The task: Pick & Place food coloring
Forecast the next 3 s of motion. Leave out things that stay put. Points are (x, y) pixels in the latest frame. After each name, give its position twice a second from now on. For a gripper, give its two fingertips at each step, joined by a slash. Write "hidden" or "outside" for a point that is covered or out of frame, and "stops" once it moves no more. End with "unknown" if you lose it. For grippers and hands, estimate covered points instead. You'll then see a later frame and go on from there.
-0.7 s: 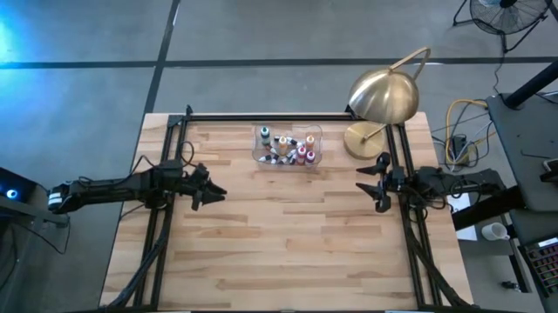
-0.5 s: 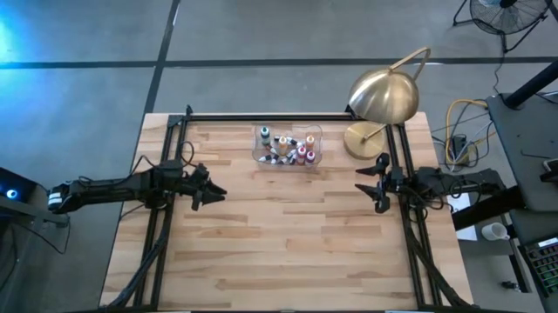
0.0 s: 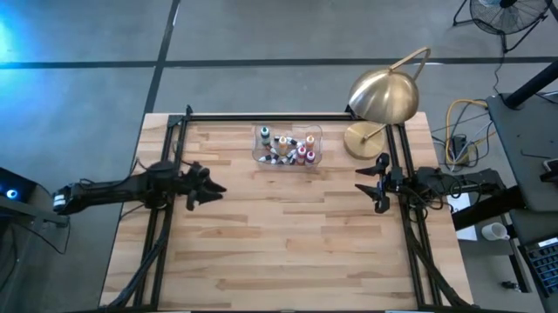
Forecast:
robot's left gripper: (224, 190)/(221, 195) (214, 199)/(208, 204) (216, 191)/(212, 196) stops

